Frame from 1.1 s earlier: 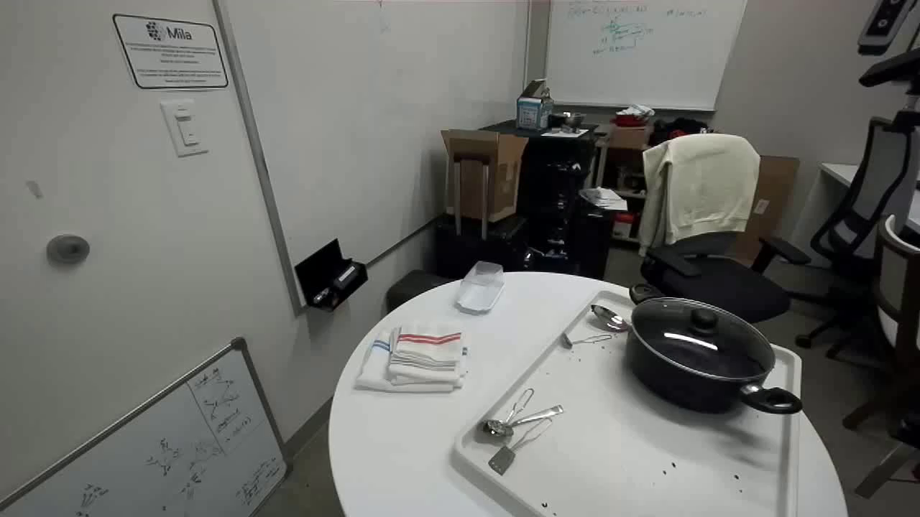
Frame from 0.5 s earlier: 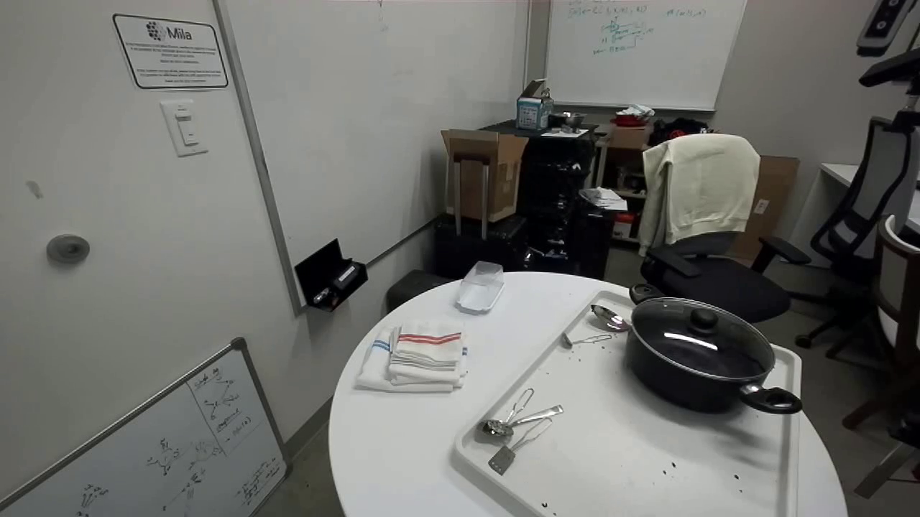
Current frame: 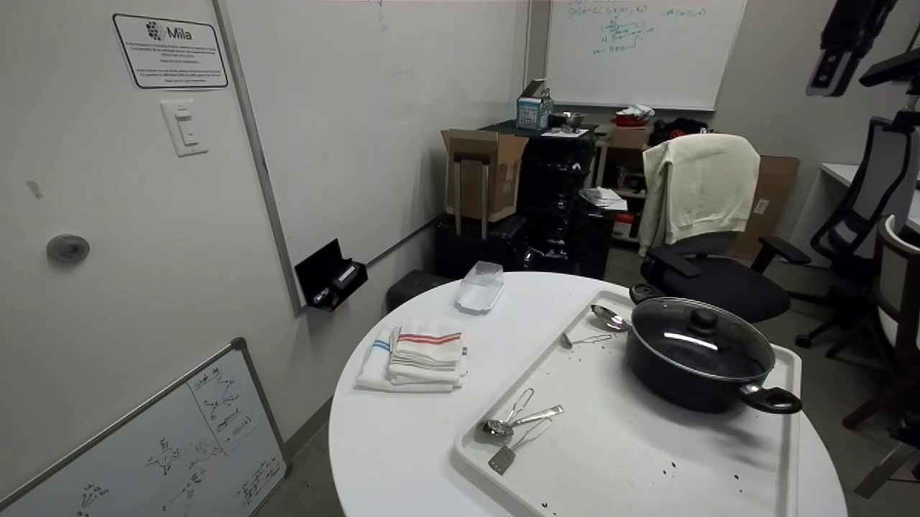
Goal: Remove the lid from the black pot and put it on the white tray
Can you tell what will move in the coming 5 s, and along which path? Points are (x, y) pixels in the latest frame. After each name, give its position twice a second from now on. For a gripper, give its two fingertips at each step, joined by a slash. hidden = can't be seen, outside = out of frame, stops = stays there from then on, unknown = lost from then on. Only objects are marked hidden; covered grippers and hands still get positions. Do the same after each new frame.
gripper: (831, 96)/(820, 95) (779, 159)/(754, 163) (763, 210)/(730, 217) (756, 248)/(719, 257) (756, 274)/(716, 283) (748, 291)/(708, 300) (731, 302)/(693, 312) (719, 309)/(682, 320) (720, 311)/(682, 322) (712, 316)/(689, 323) (710, 316)/(691, 322)

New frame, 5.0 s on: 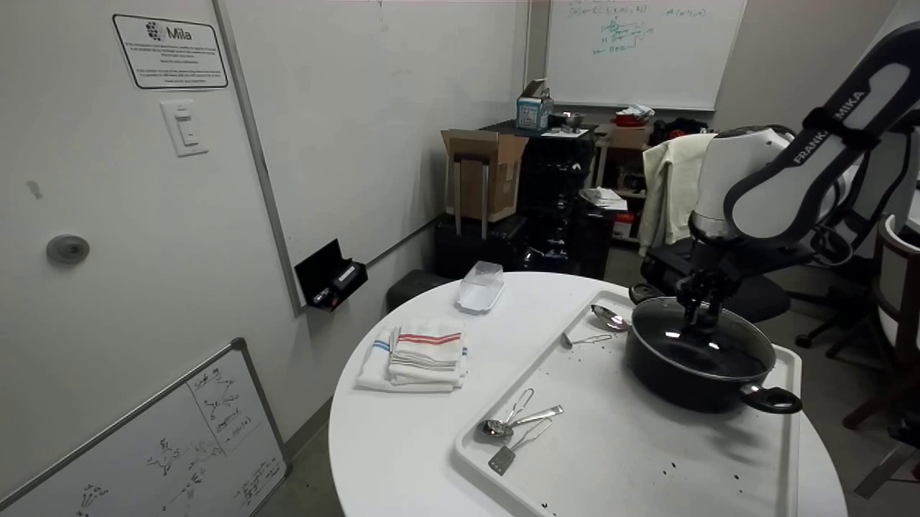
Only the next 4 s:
glass pot lid with black knob: (701, 336) (704, 327) (704, 317) (700, 339) (697, 370) (692, 403) (681, 432) (667, 448) (654, 455)
gripper: (710, 316)/(691, 322) (712, 308)/(692, 313) (712, 297)/(693, 303) (702, 311)/(688, 323) (697, 337)/(689, 356) (689, 367)/(685, 391) (677, 396)/(673, 421) (663, 414)/(661, 439) (651, 422)/(648, 445)

